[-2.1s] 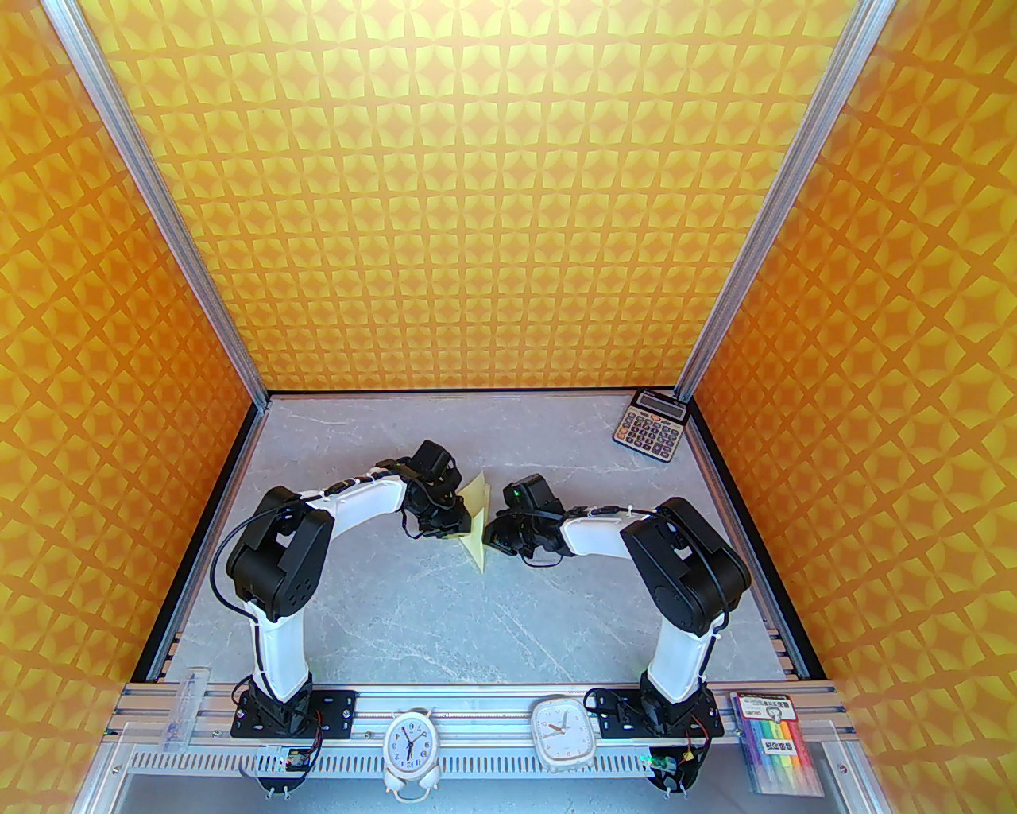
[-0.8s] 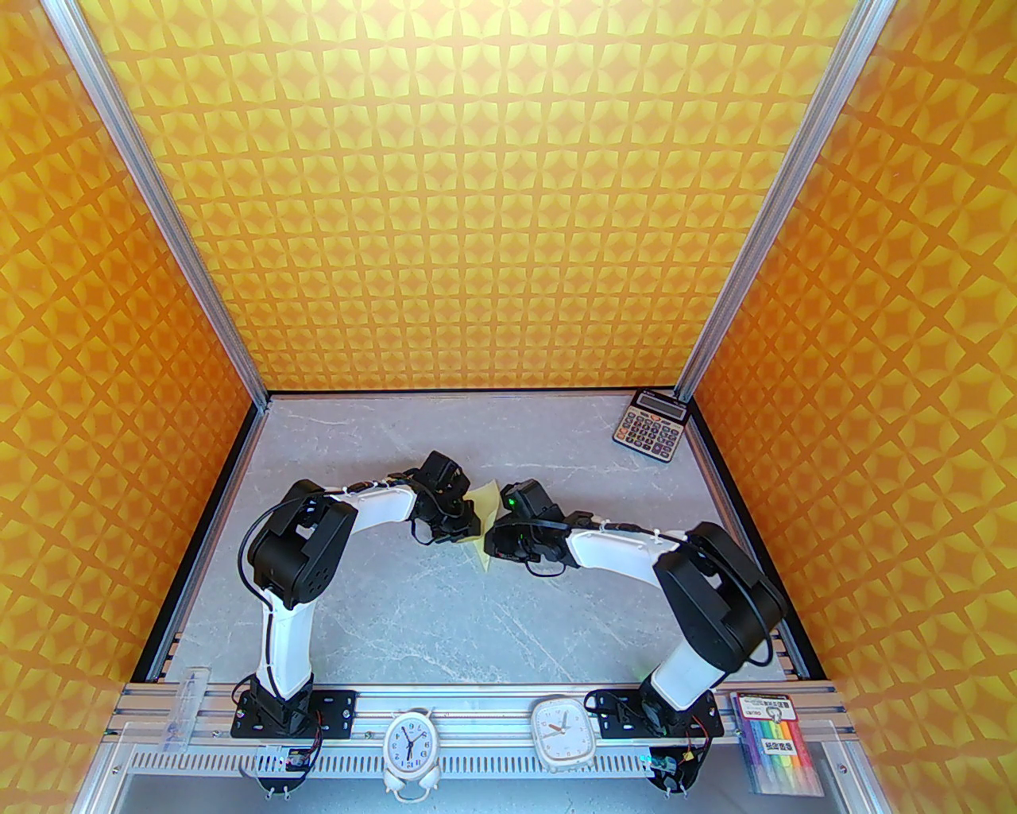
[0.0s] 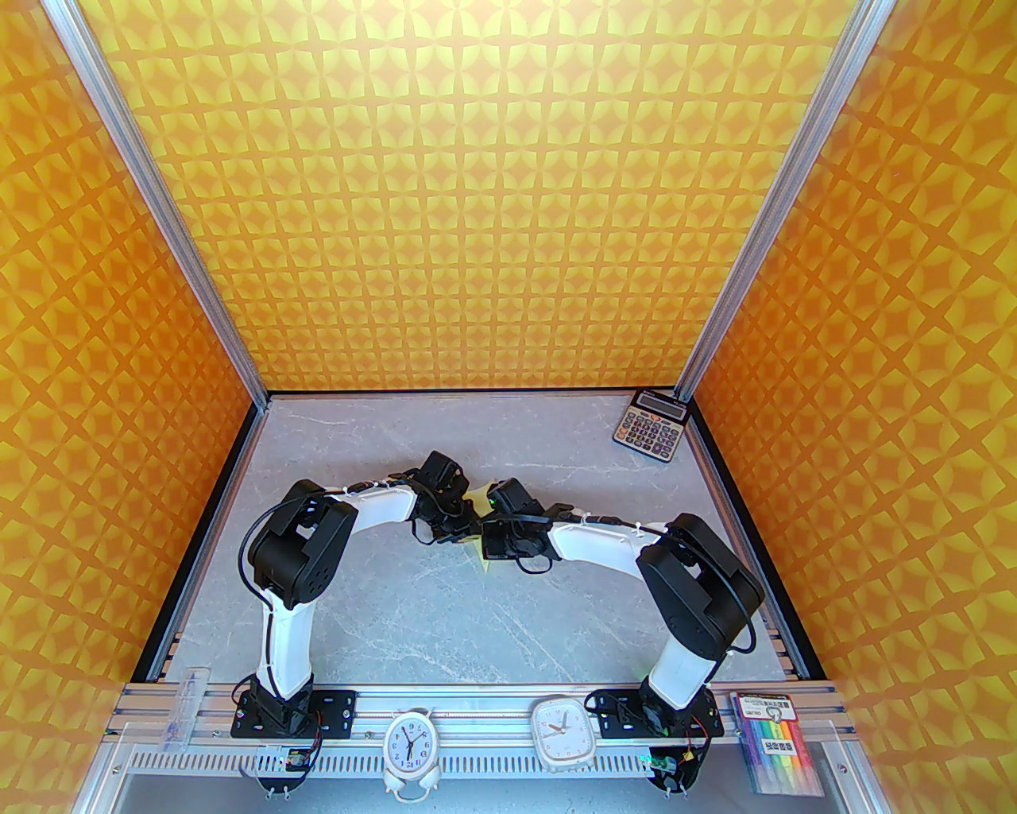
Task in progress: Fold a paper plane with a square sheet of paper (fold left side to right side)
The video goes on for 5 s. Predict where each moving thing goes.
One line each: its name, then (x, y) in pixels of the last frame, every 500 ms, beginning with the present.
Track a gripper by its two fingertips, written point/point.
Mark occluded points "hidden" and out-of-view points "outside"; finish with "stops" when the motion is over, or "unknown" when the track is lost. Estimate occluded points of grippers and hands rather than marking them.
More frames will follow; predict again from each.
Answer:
right gripper: (483, 556)/(483, 542) (479, 558)/(478, 543) (475, 557)/(473, 543) (488, 549)/(487, 535) (496, 538)/(497, 524) (490, 531)/(491, 519) stops

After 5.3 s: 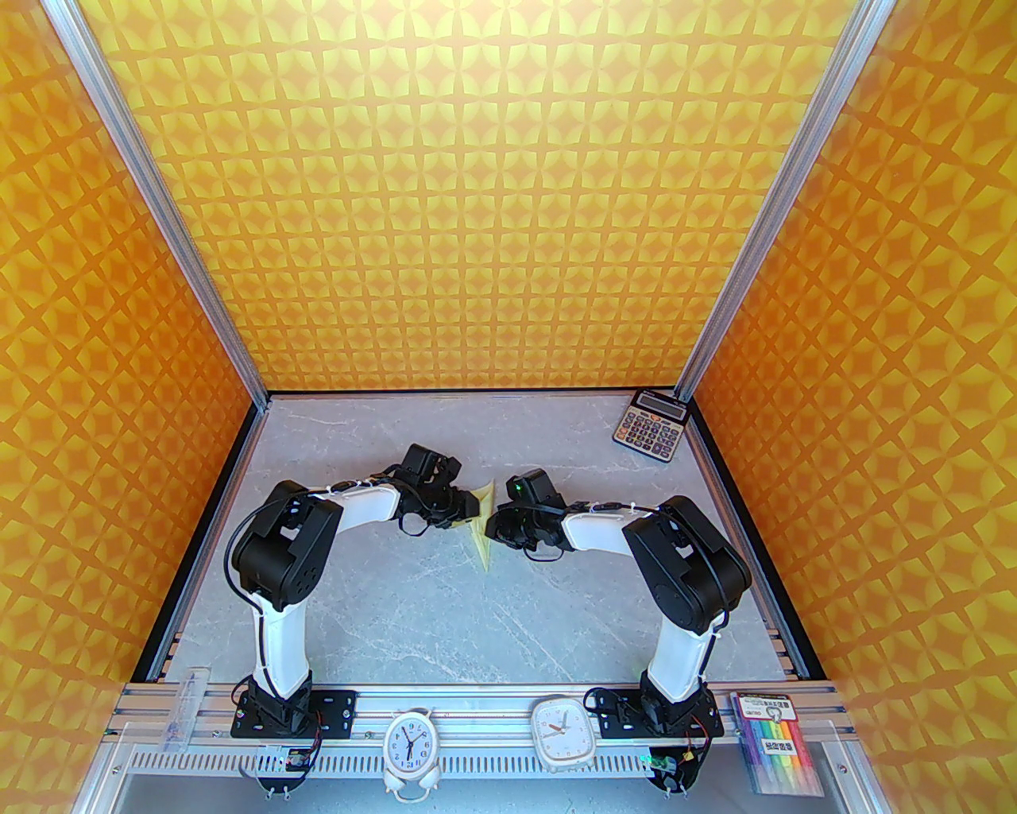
right gripper: (486, 534)/(488, 521) (486, 534)/(488, 521) (484, 536)/(486, 523) (481, 548)/(483, 536) (484, 559)/(485, 547) (487, 561)/(487, 548) stops

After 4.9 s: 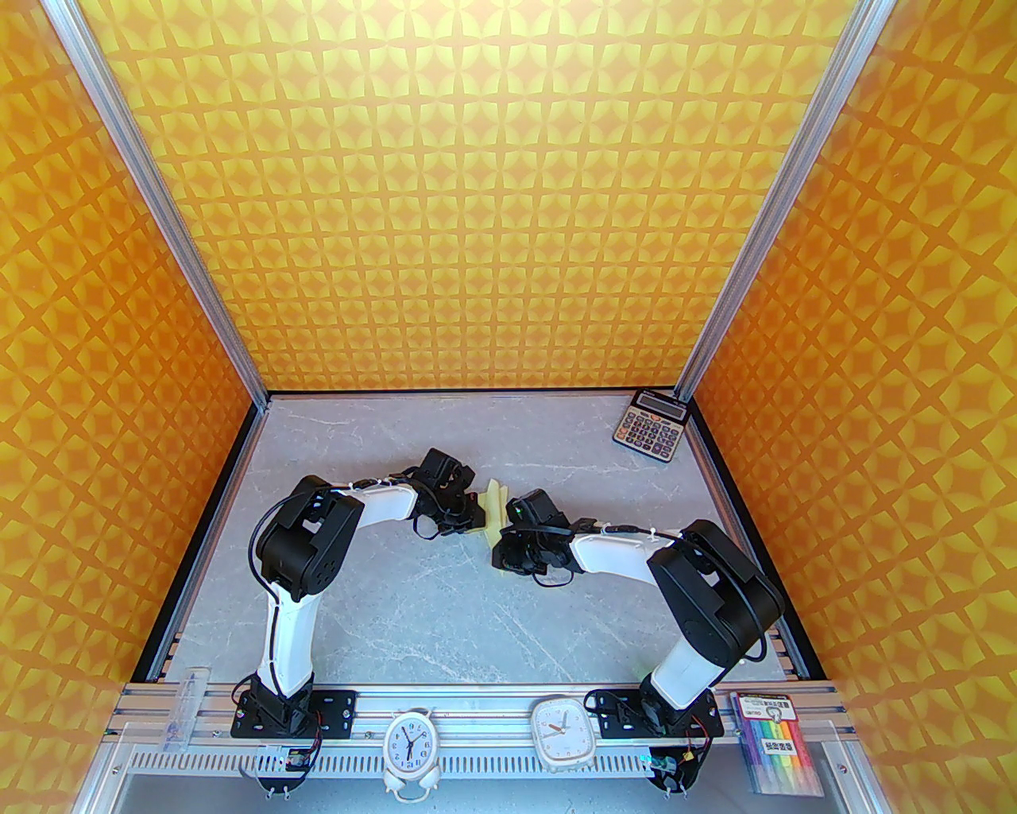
left gripper: (485, 526)/(485, 514) (488, 525)/(488, 512) (491, 523)/(491, 510) (491, 523)/(491, 510) (491, 523)/(491, 510) (493, 521)/(493, 509) (496, 520)/(496, 507) (496, 520)/(496, 507) (496, 520)/(496, 507) (501, 519)/(501, 507) (501, 510)/(501, 497)
right gripper: (493, 564)/(493, 552) (493, 564)/(493, 552) (493, 563)/(495, 551) (501, 548)/(504, 536) (502, 536)/(505, 523) (501, 534)/(502, 521) (501, 533)/(503, 521) (502, 531)/(504, 518) (500, 538)/(503, 525) (496, 551)/(500, 539) (497, 553)/(501, 541)

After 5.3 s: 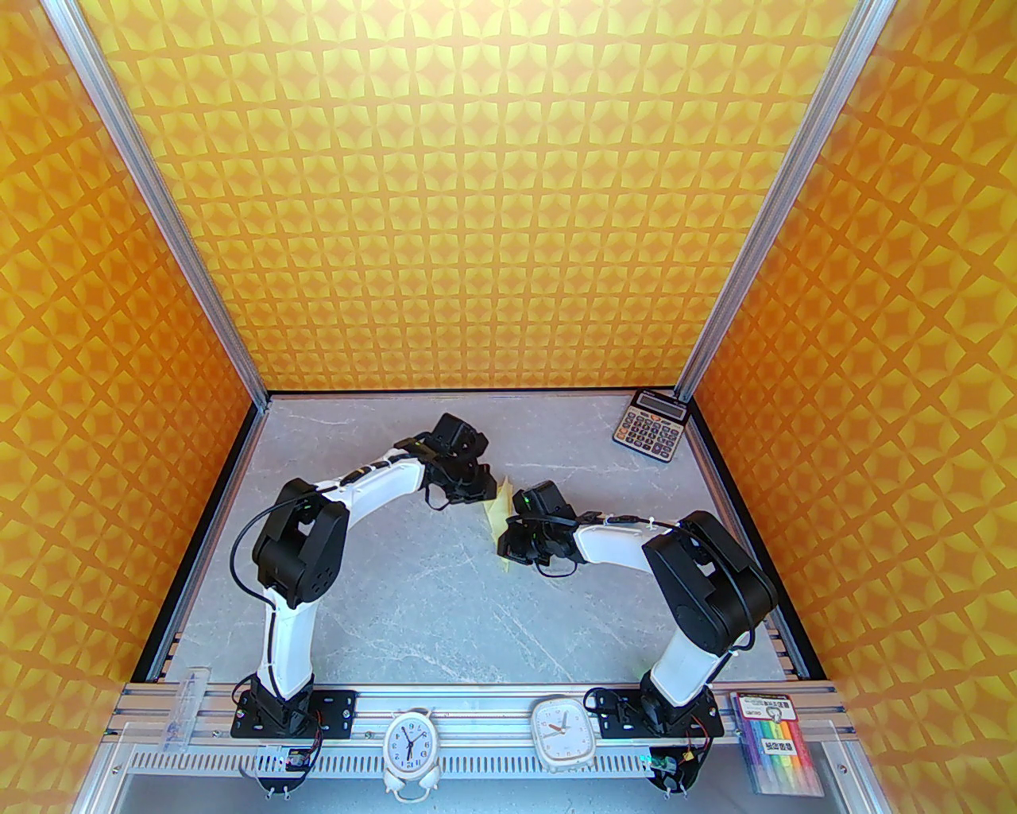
left gripper: (494, 498)/(494, 485) (498, 511)/(498, 498) (501, 518)/(501, 505) (501, 517)/(501, 505) (501, 516)/(501, 504) (501, 515)/(501, 504) (493, 524)/(492, 512) (487, 540)/(485, 527) (495, 549)/(494, 537) (502, 556)/(501, 545) (502, 556)/(501, 545)
right gripper: (497, 553)/(501, 541) (497, 553)/(501, 541) (498, 549)/(501, 537) (498, 540)/(501, 527) (499, 530)/(502, 517) (500, 528)/(503, 515) (498, 532)/(502, 520) (495, 532)/(498, 519) (492, 527)/(495, 514) (491, 523)/(494, 510) (494, 518)/(497, 505)

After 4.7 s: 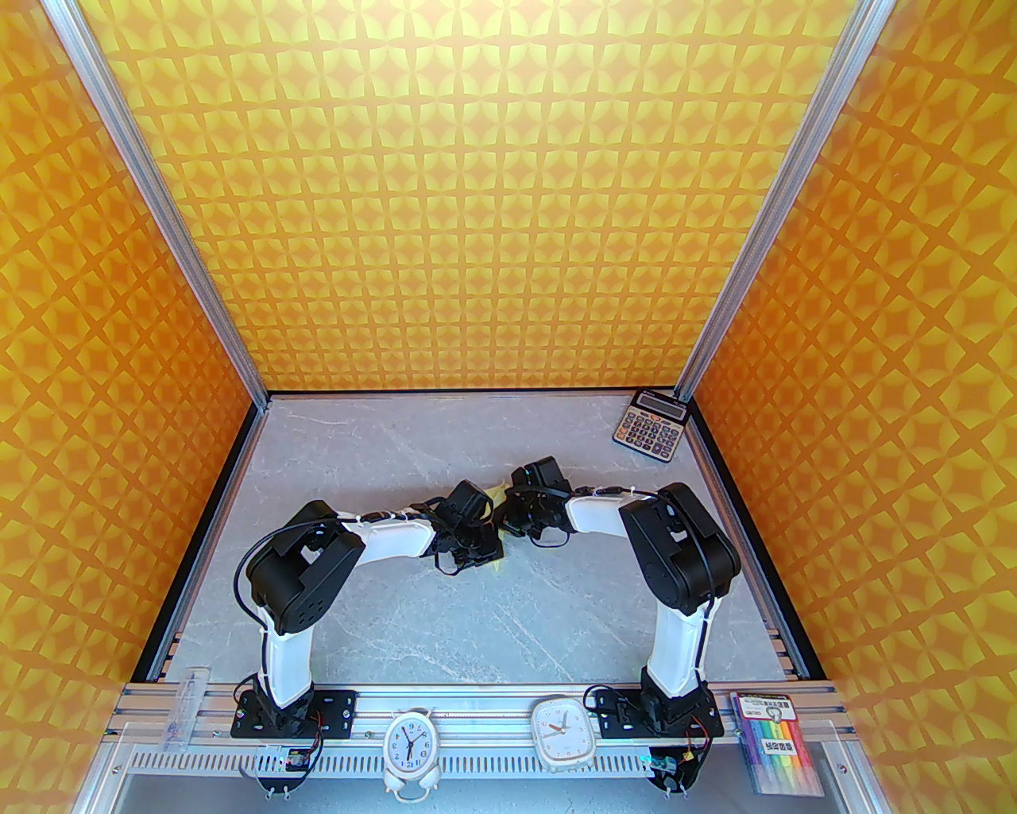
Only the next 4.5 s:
left gripper: (502, 556)/(501, 545) (502, 556)/(501, 545) (502, 556)/(500, 545) (501, 556)/(499, 544) (491, 537)/(490, 524) (472, 523)/(470, 512) (487, 530)/(485, 519) (502, 536)/(501, 524) (513, 541)/(513, 529) (516, 537)/(516, 526)
right gripper: (493, 523)/(496, 510) (496, 510)/(499, 498) (505, 490)/(509, 479) (518, 469)/(523, 458) (510, 487)/(513, 476) (502, 520)/(505, 507) (502, 520)/(505, 507) (503, 520)/(506, 507) (509, 519)/(512, 506) (529, 514)/(532, 501)

